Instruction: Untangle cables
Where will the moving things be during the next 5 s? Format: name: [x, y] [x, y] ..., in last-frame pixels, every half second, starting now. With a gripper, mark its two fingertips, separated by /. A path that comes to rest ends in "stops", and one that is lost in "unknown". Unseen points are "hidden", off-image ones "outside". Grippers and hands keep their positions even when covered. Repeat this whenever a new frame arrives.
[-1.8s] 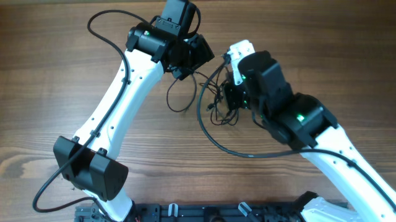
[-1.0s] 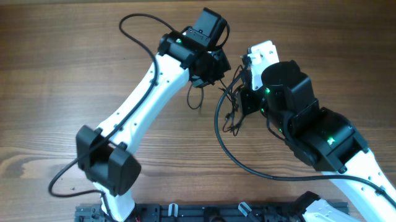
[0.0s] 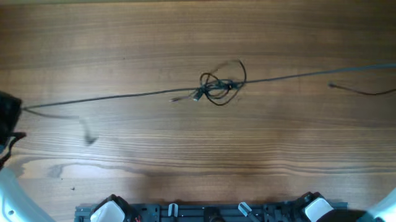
thick black USB cable: [207, 88] [260, 94] [258, 94] [241, 94] [226, 96] [224, 98] [223, 99] [223, 98] [217, 95] [207, 92] [207, 93]
thin black cable: [218, 89] [314, 111] [316, 113] [314, 111] [309, 106] [308, 105] [307, 105] [305, 106] [291, 91] [270, 58] [267, 54]
thin black cable: [215, 88] [307, 99] [306, 100] [302, 99] [295, 96] [290, 97] [289, 98] [287, 98] [276, 89] [263, 61] [262, 56]
robot's left gripper: [6, 103]/[6, 103] outside [43, 41]/[43, 41] [175, 42]/[175, 42] [133, 55]/[133, 55] [115, 60]/[115, 60] [115, 63]/[115, 63] [115, 67]/[115, 67] [115, 69]/[115, 69] [149, 42]/[154, 39] [248, 49]/[258, 62]
robot's right gripper: outside outside outside [241, 50]/[241, 50] [171, 98]/[195, 90] [225, 59]/[256, 71] [278, 89]/[284, 117] [319, 89]/[306, 112] [296, 85]/[296, 85] [266, 31]/[266, 31] [264, 35]/[264, 35]

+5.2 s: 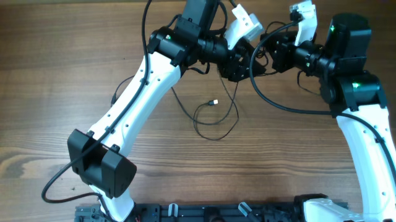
thick black USB cable: [207, 94] [195, 94] [183, 94] [171, 94] [172, 96] [176, 96] [177, 97] [177, 97] [188, 98] [205, 97] [208, 94]
thin black cable: [265, 54] [228, 51] [191, 48] [153, 44] [158, 42] [171, 50] [175, 55] [174, 57] [214, 54] [277, 55] [275, 61]
thin black cable: [260, 57] [225, 54] [190, 51] [155, 48] [157, 47] [168, 52] [171, 56] [170, 58] [206, 53] [262, 49] [262, 53]
robot's left gripper: [256, 54]/[264, 70] [250, 54]/[258, 71] [259, 55]/[259, 55] [140, 38]/[140, 38] [134, 25]/[134, 25] [155, 37]/[155, 37] [158, 39]/[158, 39] [158, 43]/[158, 43] [152, 51]/[152, 51] [33, 88]/[33, 88] [84, 52]/[84, 52]
robot's right gripper: [262, 37]/[262, 37] [267, 38]/[267, 38] [267, 38]/[268, 38] [353, 29]/[353, 29] [285, 32]/[295, 37] [206, 42]/[214, 58] [196, 36]/[199, 56] [197, 35]/[194, 56] [190, 59]/[190, 59] [297, 27]/[297, 27] [238, 68]/[264, 81]

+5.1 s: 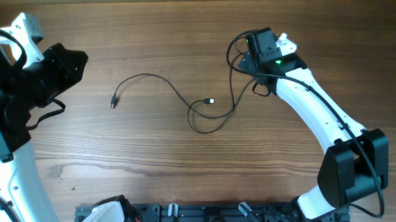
thick black USB cable: [208, 94] [208, 94] [208, 94] [208, 94] [208, 94] [202, 94] [199, 97] [200, 101] [201, 104] [198, 104] [186, 104]
thin black cable: [272, 62] [276, 62] [276, 62] [278, 62] [276, 59] [257, 48] [244, 51] [243, 65] [253, 73] [244, 73] [215, 72]
thin black cable: [260, 52] [260, 52] [260, 52] [260, 52] [259, 52] [246, 52] [236, 59] [234, 71] [242, 83] [234, 83] [210, 83]
robot's left gripper: [86, 55]/[86, 55] [90, 65]/[90, 65] [90, 71]/[90, 71] [93, 72]/[93, 72] [102, 73]/[102, 73] [102, 75]/[103, 75] [180, 49]/[194, 57] [221, 34]/[229, 56] [240, 44]/[247, 65] [250, 54]/[254, 71] [183, 61]/[183, 61]
robot's right gripper: [251, 61]/[276, 78] [297, 61]/[302, 88] [290, 77]/[286, 91] [280, 36]/[291, 49] [299, 66]/[301, 92] [260, 54]/[260, 54] [257, 44]/[257, 44] [259, 62]/[260, 62] [262, 67]/[262, 67] [261, 61]/[262, 61] [283, 50]/[284, 50]

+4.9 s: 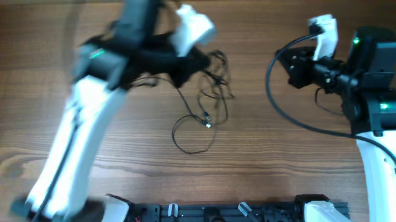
thick black USB cable: [186, 105] [186, 100] [188, 101] [179, 94] [171, 88] [88, 124] [87, 114] [130, 98] [161, 92] hidden [384, 52]
thin black cable: [218, 77] [203, 49] [208, 52] [273, 65] [339, 78] [367, 90] [206, 69] [167, 65] stops
thin black cable: [212, 88] [203, 65] [209, 67] [272, 74] [334, 82] [364, 88] [217, 57] [180, 50] stops
robot's left gripper: [210, 63]/[210, 63] [191, 31]/[191, 31] [199, 37]/[199, 37] [77, 78]/[77, 78] [23, 90]/[23, 90] outside outside outside outside [66, 53]/[100, 30] [75, 66]/[109, 45]
robot's right gripper: [277, 52]/[277, 52] [224, 50]/[238, 43] [206, 43]/[215, 36] [264, 22]/[264, 22] outside outside [196, 4]/[219, 7] [172, 57]/[178, 22] [149, 63]/[149, 62] outside outside

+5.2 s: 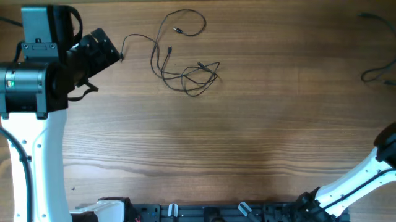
thick black USB cable: [384, 52] [381, 46] [381, 46] [381, 45] [377, 42] [372, 42] [371, 41] [370, 39] [368, 38] [360, 37] [353, 35]
robot's left gripper: [76, 66]/[109, 46] [77, 68]/[110, 48] [77, 72]/[110, 53] [81, 76]/[113, 58] [105, 63]/[138, 51] [105, 70]/[137, 59] [106, 65]/[137, 56] [107, 66]/[139, 58] [111, 69]/[141, 62] [120, 66]/[150, 60] [95, 67]/[132, 56]
robot's right gripper: outside [342, 12]/[351, 40] [355, 58]/[355, 58] [383, 35]/[383, 35] [378, 41]/[378, 41] outside [355, 15]/[368, 19] [370, 98]/[370, 98] [369, 39]/[369, 39] [325, 29]/[340, 49] [223, 51]/[246, 58]

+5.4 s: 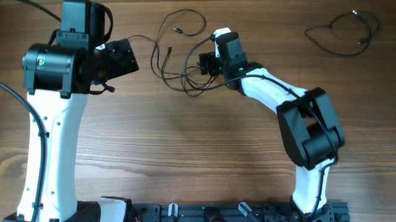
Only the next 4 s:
thin black cable: [168, 65] [169, 65] [170, 65] [168, 63] [163, 59] [178, 68] [198, 65] stops
thin black cable: [181, 51] [181, 51] [182, 51] [181, 50] [179, 46] [196, 54] [261, 53] [267, 51] [266, 51]
robot's left gripper: [93, 70]/[128, 58] [93, 70]/[128, 59] [93, 74]/[127, 63] [95, 75]/[128, 64] [95, 76]/[128, 66] [99, 64]/[134, 53] [130, 54]/[160, 45] [127, 59]/[156, 51] [127, 59]/[156, 51]
robot's right gripper: [201, 58]/[227, 52] [216, 69]/[243, 70] [218, 76]/[242, 89] [211, 65]/[218, 87] [217, 73]/[218, 77] [190, 5]/[191, 5] outside outside outside

